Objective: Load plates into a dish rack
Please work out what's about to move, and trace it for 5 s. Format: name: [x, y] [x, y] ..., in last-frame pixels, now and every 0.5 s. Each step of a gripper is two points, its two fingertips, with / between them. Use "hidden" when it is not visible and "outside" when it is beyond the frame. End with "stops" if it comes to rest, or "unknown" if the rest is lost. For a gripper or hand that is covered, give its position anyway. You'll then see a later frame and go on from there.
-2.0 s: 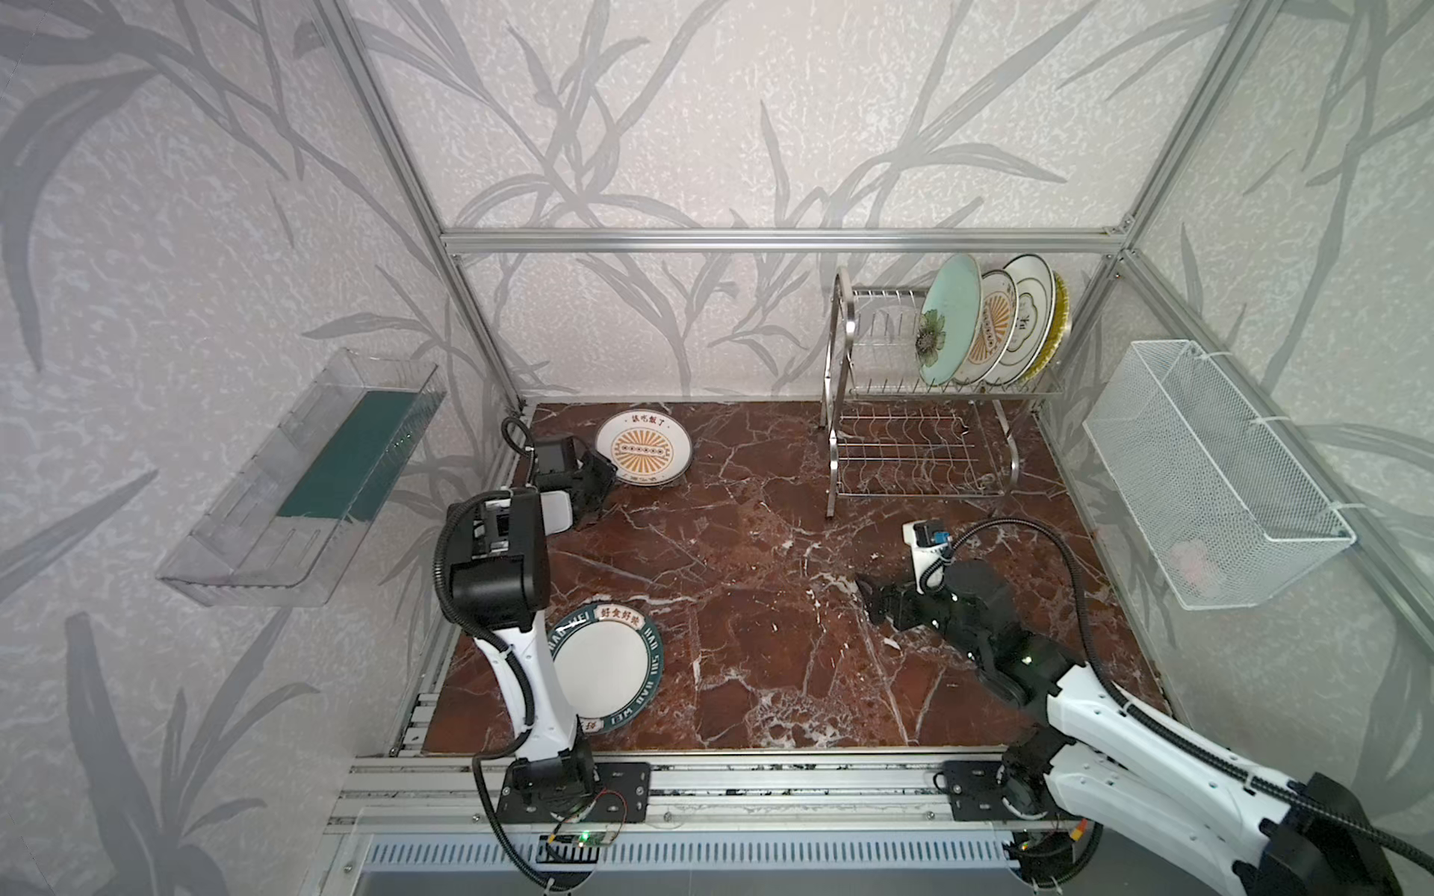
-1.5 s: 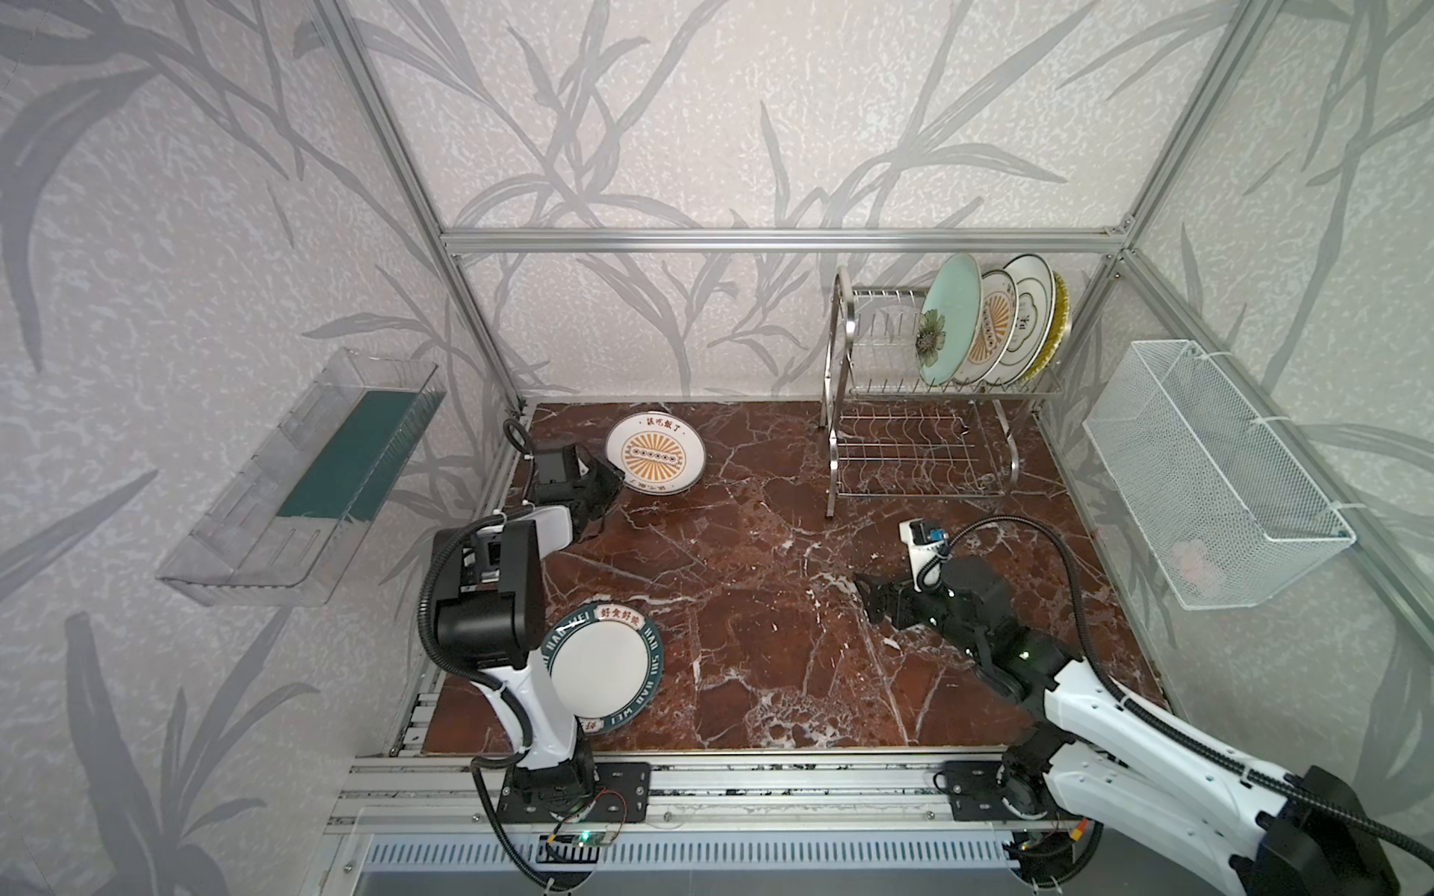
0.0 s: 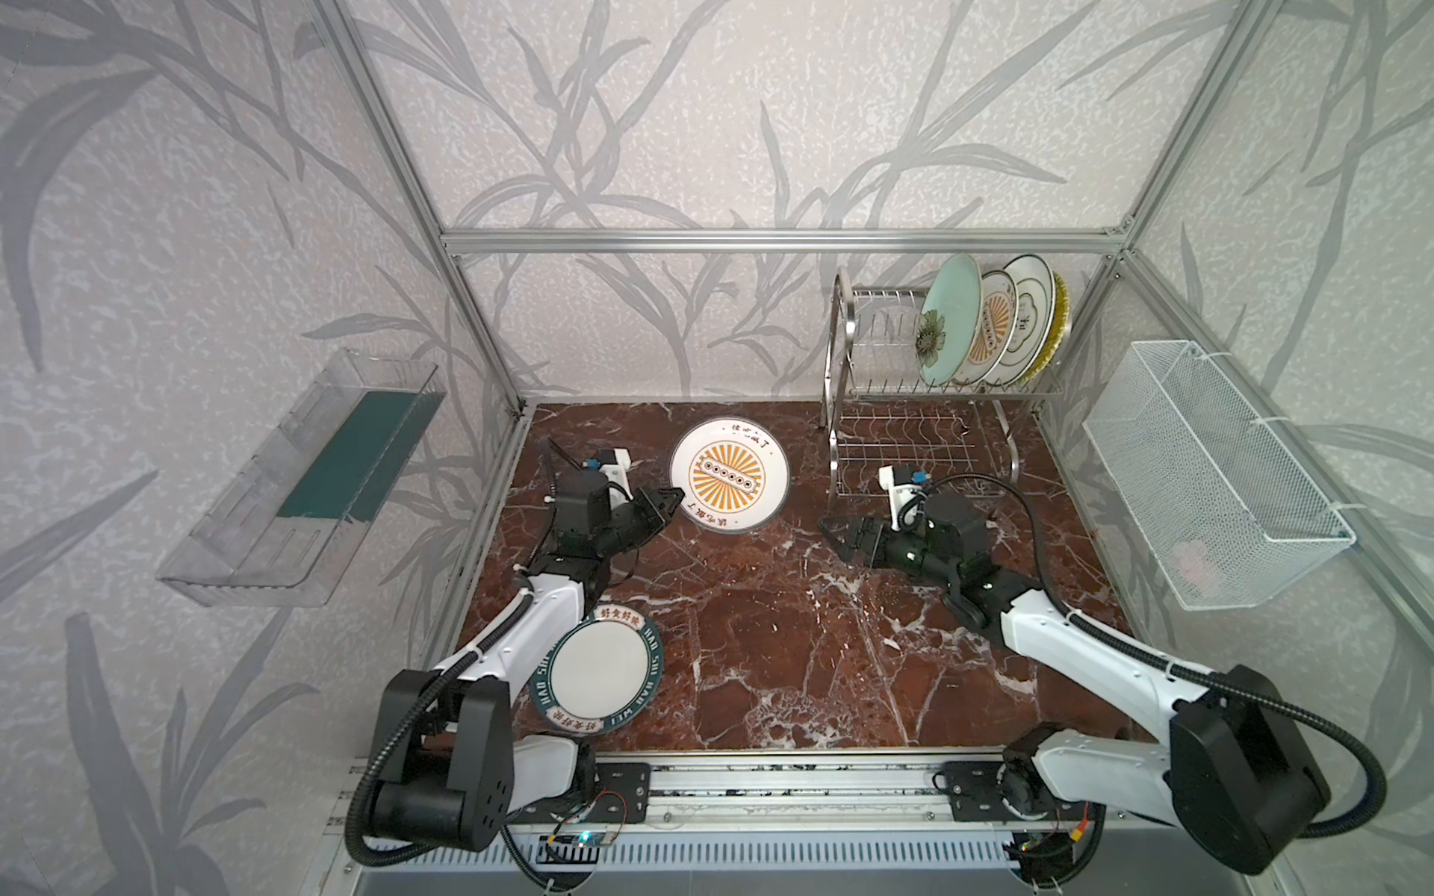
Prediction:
white plate with orange sunburst: [730, 475] [755, 482] [780, 487] [792, 483] [799, 486] [816, 491] [845, 476] [887, 427] [916, 370] [933, 310] [942, 276]
robot's left gripper: [683, 493]/[683, 493] [706, 497]/[706, 497] [734, 499]/[734, 499] [741, 502]/[741, 502] [744, 500]/[746, 499] [718, 502]/[739, 496] [691, 491]/[718, 491] stops
robot's right gripper: [820, 522]/[855, 525] [810, 502]/[836, 508] [805, 493]/[822, 499] [814, 491]/[817, 492] [820, 488]/[823, 490] [839, 493]/[843, 493] [869, 479]/[874, 478] [914, 436]/[920, 435] [940, 376]/[947, 375] [959, 319]/[968, 318] [969, 281]/[979, 280]

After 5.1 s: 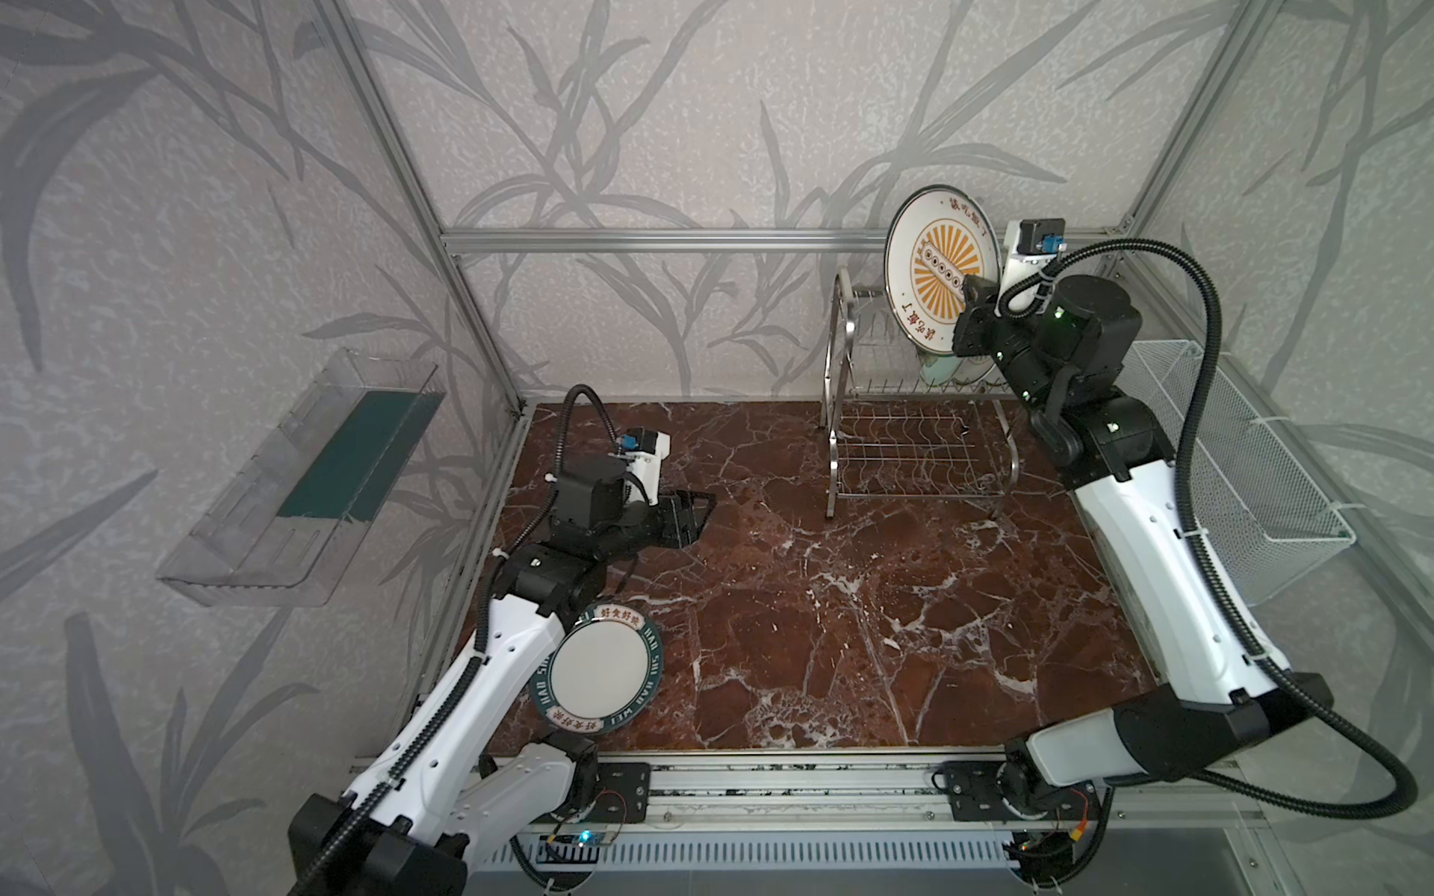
white plate with orange sunburst: [943, 271] [930, 269] [919, 287] [912, 300] [908, 309] [900, 315] [899, 317] [900, 318] stops
robot's right gripper: [969, 278]/[979, 277] [954, 275]/[964, 274] [939, 289]/[949, 289] [933, 301]/[942, 301] [931, 311]/[940, 311] [920, 318]/[928, 318] [917, 323]/[926, 322] [918, 324]/[927, 324] [931, 327]/[939, 328] [925, 325]/[934, 325] [918, 328]/[935, 329]

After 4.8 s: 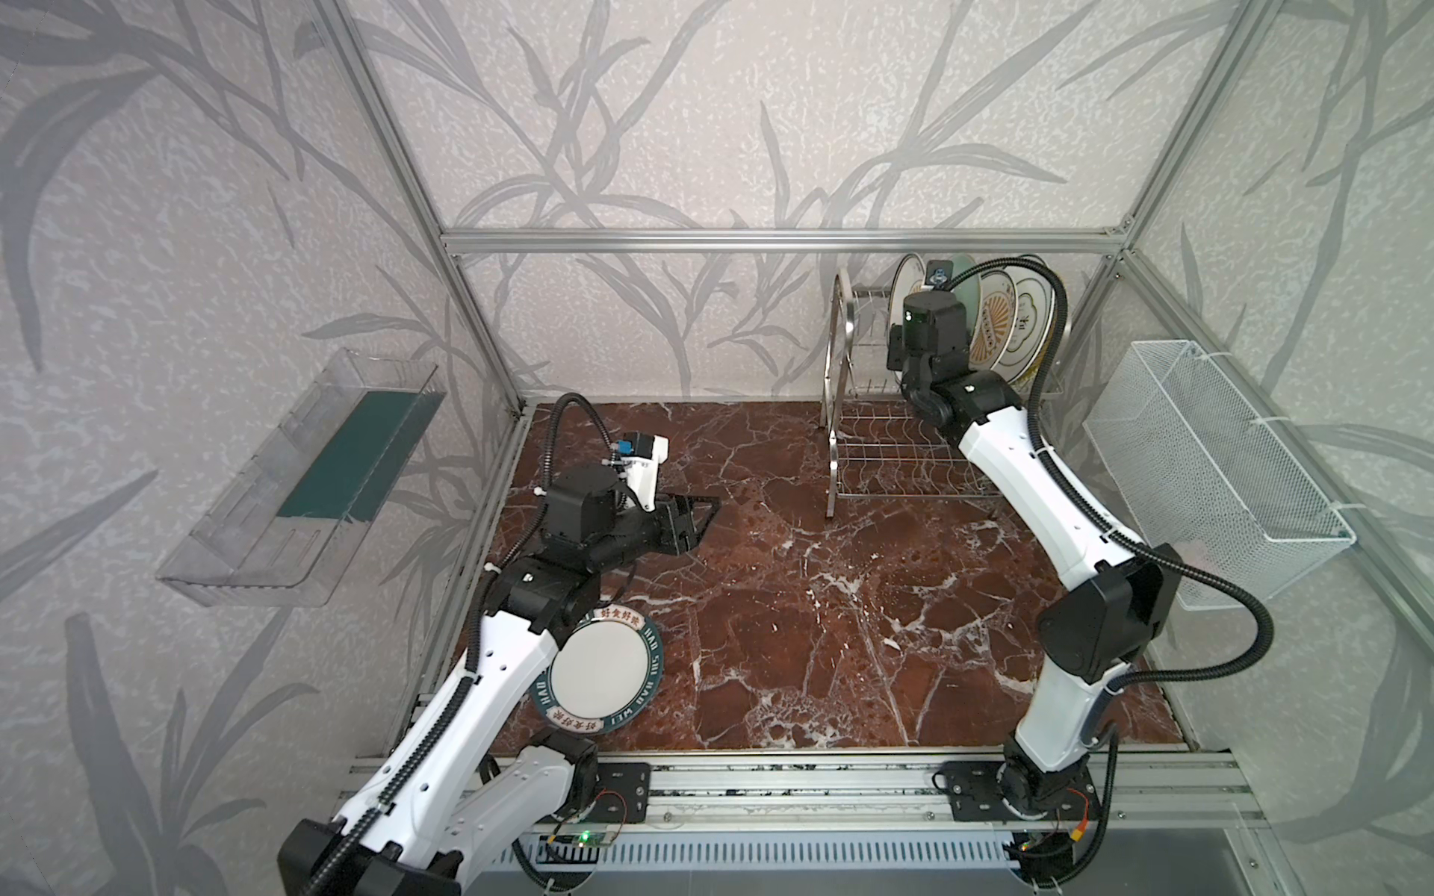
robot's left gripper: [692, 499]/[718, 502] [692, 499]/[719, 502] [691, 499]/[719, 501] [689, 498]/[717, 500] [686, 497]/[715, 498] [684, 496]/[712, 496] [681, 499]/[710, 498] [675, 520]/[704, 518] [655, 545]/[685, 538] [612, 566]/[638, 550] [609, 561]/[634, 545]
robot's right gripper: [924, 323]/[933, 324] [910, 332]/[938, 332] [902, 320]/[953, 318] [927, 296]/[995, 295] [912, 323]/[976, 316] [860, 380]/[909, 369] [802, 451]/[842, 437] [765, 511]/[801, 496] [737, 549]/[770, 531] [701, 620]/[731, 603] [672, 634]/[694, 625]

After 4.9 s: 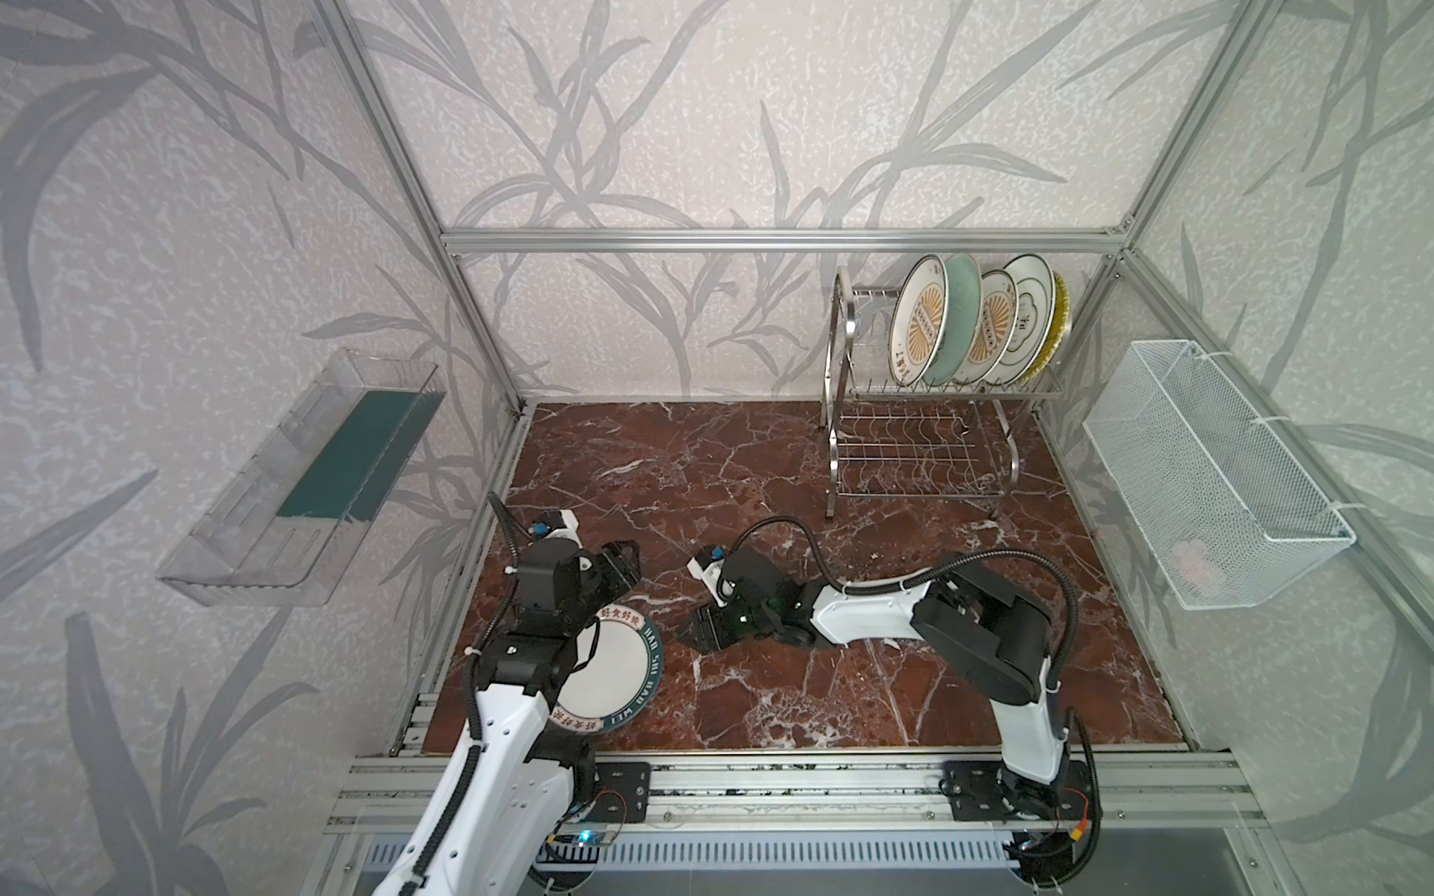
white plate with green lettered rim: [598, 668] [598, 668] [598, 671] [600, 672] [653, 618] [727, 590] [768, 581] [775, 580] [775, 580] [781, 577] [787, 573]
robot's left gripper: [608, 561]/[634, 545] [609, 561]/[635, 544] [611, 559]/[637, 543] [611, 559]/[637, 543] [614, 561]/[640, 545] [633, 561]/[657, 546] [666, 565]/[689, 552] [681, 559]/[704, 548] [689, 563]/[711, 552] [690, 564]/[712, 552] [704, 571]/[727, 561]
robot's right gripper: [675, 636]/[698, 625] [648, 640]/[667, 633] [645, 635]/[650, 634] [646, 629]/[649, 629] [702, 585]/[705, 585] [781, 568]/[784, 569] [824, 567]/[830, 569] [821, 567]/[829, 570] [817, 568]/[822, 570] [824, 566]/[827, 568] [831, 564]/[833, 566]

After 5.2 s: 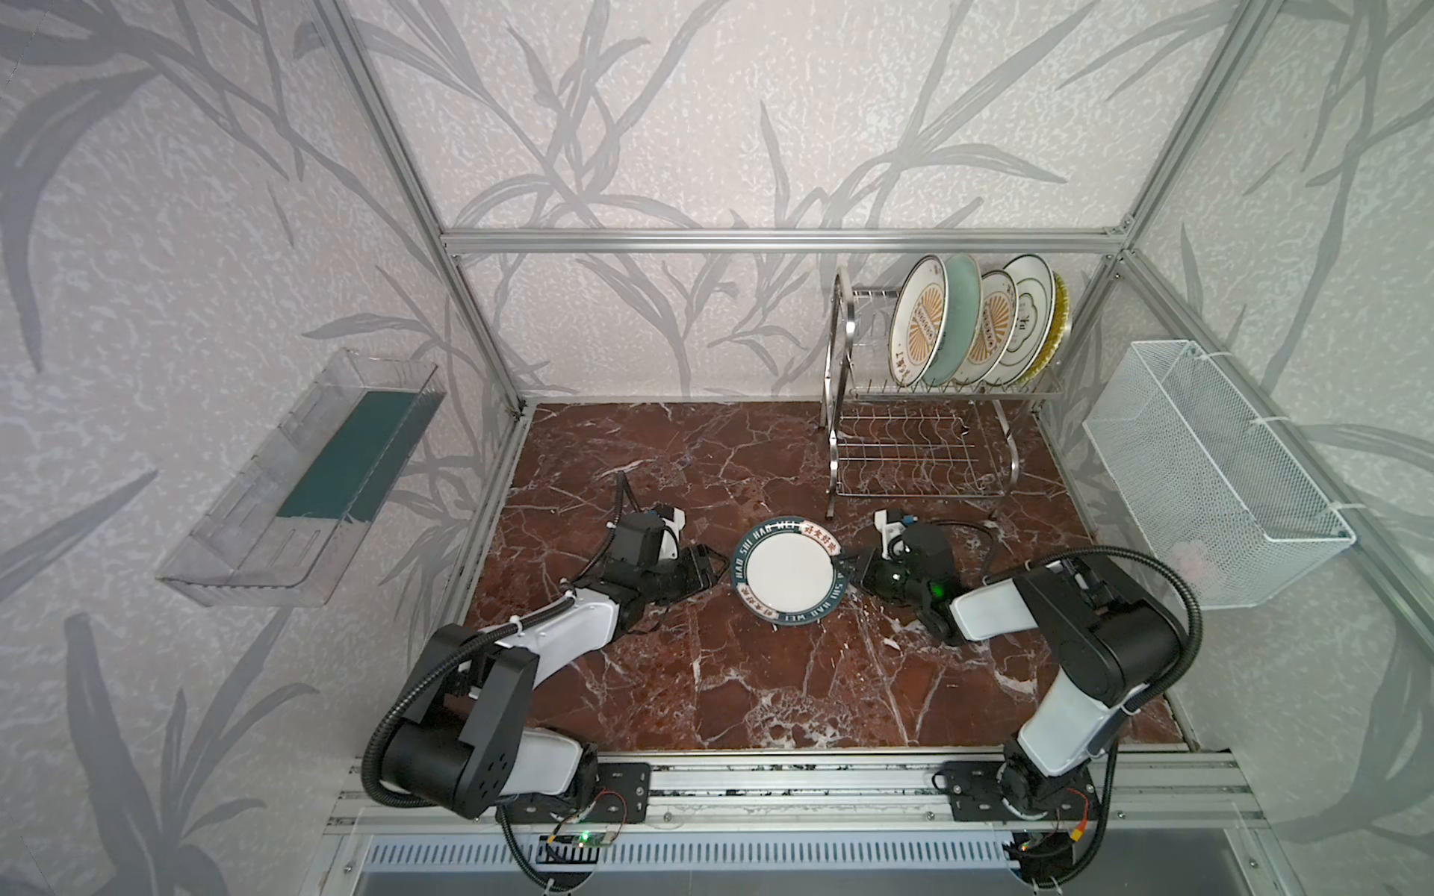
white plate with green lettered rim: [789, 571] [791, 567] [791, 562] [788, 560] [785, 558] [786, 553] [791, 543] [785, 528] [782, 519] [784, 509] [786, 501]
robot's left gripper: [709, 573]/[730, 563] [729, 575]/[748, 566] [740, 570]/[756, 564] [745, 568]/[758, 563] [750, 562]/[755, 560] [754, 554]/[755, 553] [760, 539]/[761, 539] [751, 524]/[751, 524] [748, 518]/[749, 517] [745, 506]/[745, 506] [748, 500]/[749, 500]
robot's right gripper: [833, 559]/[835, 561] [835, 553]/[837, 555] [834, 549]/[836, 551] [829, 549]/[831, 550] [826, 543]/[828, 545] [829, 541]/[831, 542] [828, 532]/[836, 536] [821, 526]/[835, 530] [808, 520]/[816, 521] [804, 513]/[808, 514] [804, 506]/[806, 508]

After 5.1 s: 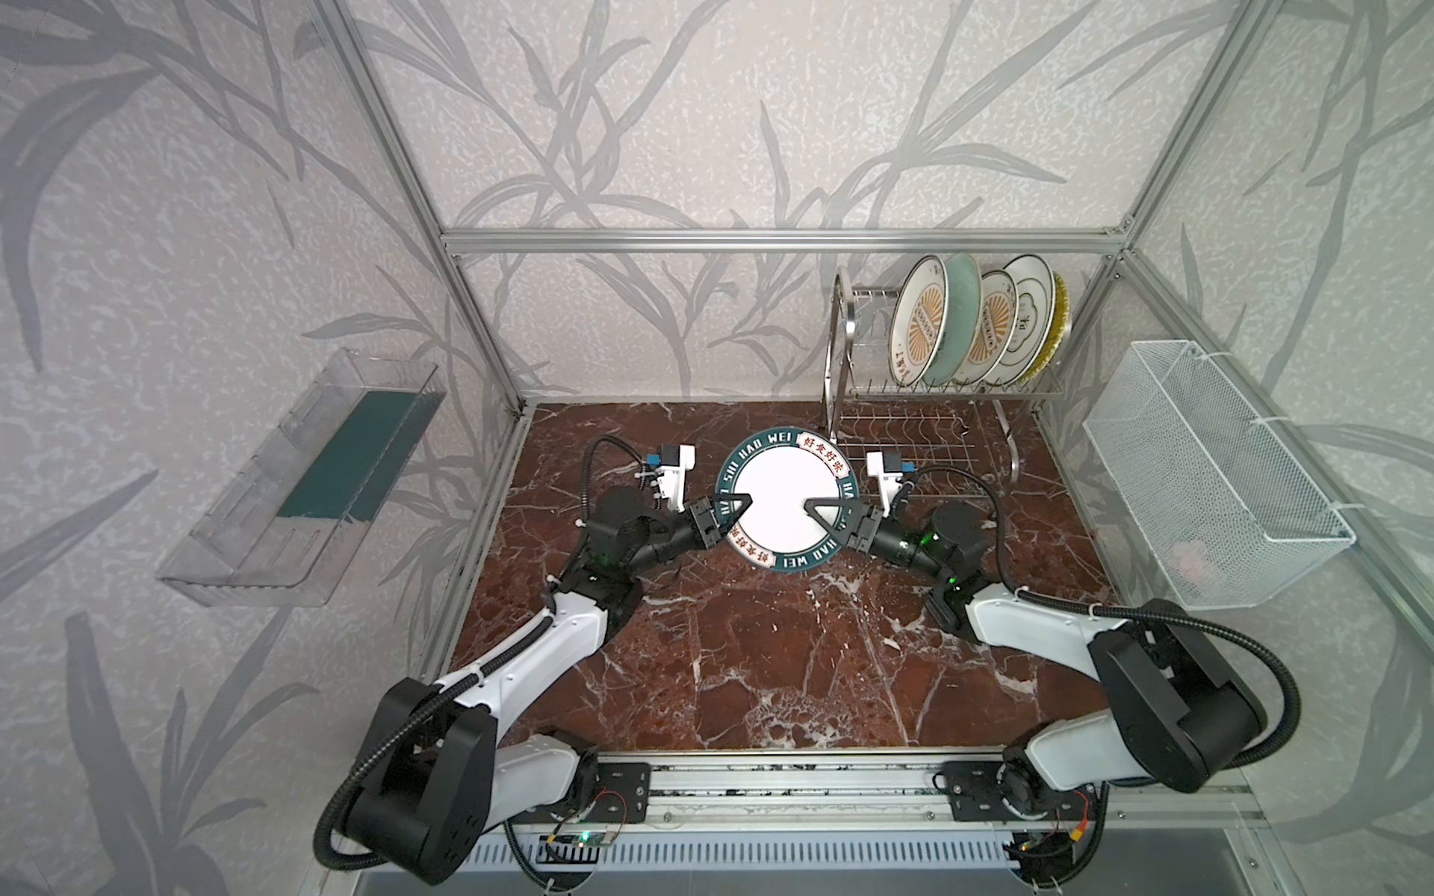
white plate with green lettered rim: [786, 500] [789, 500] [789, 500] [791, 500] [794, 499] [804, 493] [829, 493] [855, 465] [884, 413] [889, 367] [907, 316]
robot's left gripper: [749, 499]/[750, 499] [750, 497]/[751, 497] [750, 498]/[751, 498] [751, 496]/[753, 496] [747, 502]/[756, 502] [738, 507]/[756, 506] [724, 507]/[747, 507] [705, 505]/[732, 508] [698, 509]/[727, 513] stops
robot's right gripper: [804, 505]/[806, 507] [805, 505]/[806, 506] [806, 506]/[807, 506] [810, 506]/[812, 506] [813, 505]/[815, 505] [824, 500]/[826, 500] [847, 503]/[851, 503] [874, 475]/[880, 474] [905, 424]/[913, 423] [908, 377]/[917, 376] [929, 329]/[940, 328]

